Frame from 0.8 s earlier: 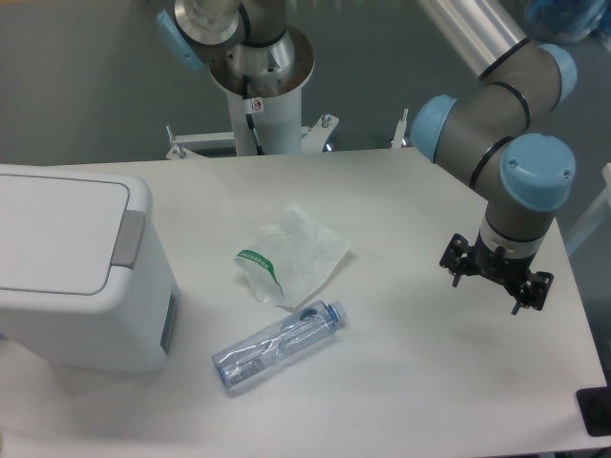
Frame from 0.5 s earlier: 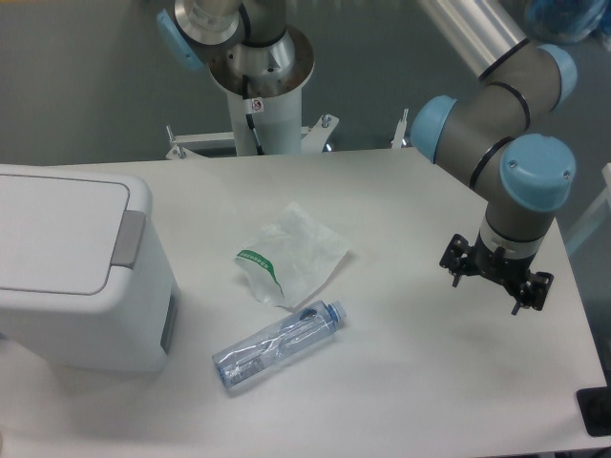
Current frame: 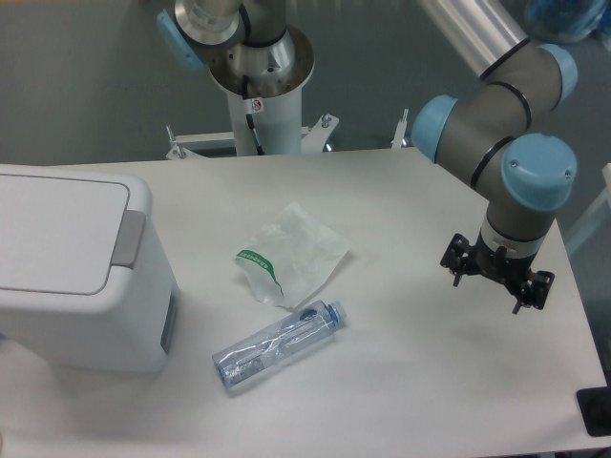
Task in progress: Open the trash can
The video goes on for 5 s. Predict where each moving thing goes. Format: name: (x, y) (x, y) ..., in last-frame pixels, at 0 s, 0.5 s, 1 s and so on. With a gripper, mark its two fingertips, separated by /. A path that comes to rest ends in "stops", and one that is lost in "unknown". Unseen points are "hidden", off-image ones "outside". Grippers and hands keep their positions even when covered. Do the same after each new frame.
gripper: (516, 317)/(460, 293) (515, 309)/(458, 287) (482, 304)/(423, 292) (432, 309)/(370, 305) (346, 312)/(280, 308) (263, 288)/(189, 277) (213, 255)/(139, 240) (200, 275)/(129, 261) stops

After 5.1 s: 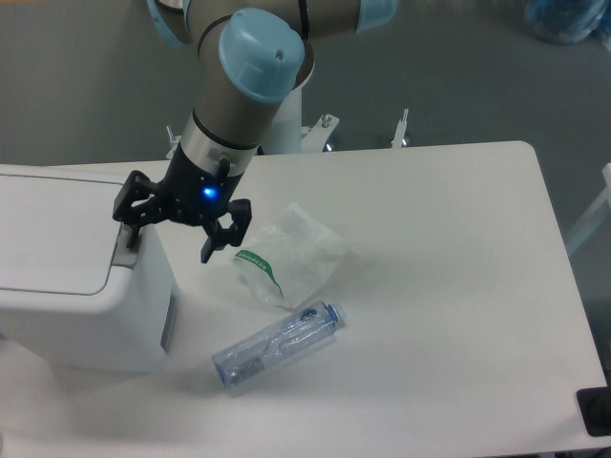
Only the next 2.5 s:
white trash can lid: (57, 234) (3, 129) hidden hidden hidden hidden
gripper: (198, 272)/(130, 258) (202, 271)/(133, 259) (203, 271)/(133, 258) (280, 265)/(206, 257) (397, 261)/(325, 256) (449, 282)/(382, 280)

